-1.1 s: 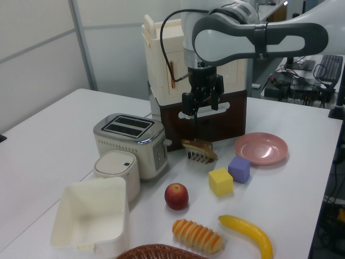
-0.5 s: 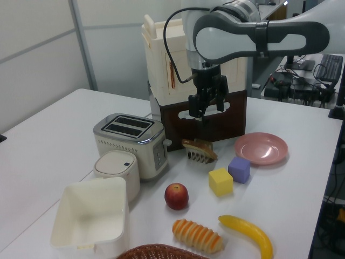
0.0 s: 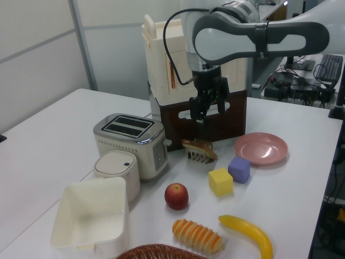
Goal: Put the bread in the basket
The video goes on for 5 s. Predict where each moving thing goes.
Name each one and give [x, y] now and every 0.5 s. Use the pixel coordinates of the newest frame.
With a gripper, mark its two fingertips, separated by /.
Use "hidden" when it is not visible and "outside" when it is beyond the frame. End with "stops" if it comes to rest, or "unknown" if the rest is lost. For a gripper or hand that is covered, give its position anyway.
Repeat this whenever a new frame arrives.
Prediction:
gripper: [222, 113]/[205, 127] [222, 113]/[205, 128] [222, 113]/[205, 128] [222, 113]/[205, 128] [220, 119]/[204, 134] [206, 148]/[193, 166] [197, 175]/[184, 195] [206, 181]/[193, 202] [203, 195]/[190, 216] [198, 205]/[186, 226] [200, 210]/[188, 232]

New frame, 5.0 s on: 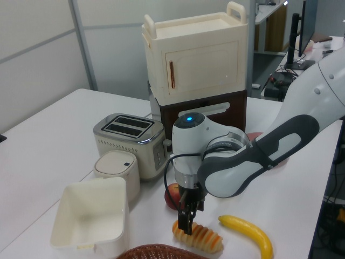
striped bread roll: [197, 236] [197, 236] [197, 236] [197, 237] [194, 231] [185, 216] [180, 231] [181, 258] hidden hidden hidden
gripper: [200, 210]/[188, 232] [199, 218]/[188, 240] [198, 224]/[188, 246] [194, 232]/[190, 239] [190, 230]/[188, 234] [182, 208]/[180, 212] [175, 227]/[173, 232] [178, 257]/outside outside [184, 252]/outside [186, 169]/[169, 192]

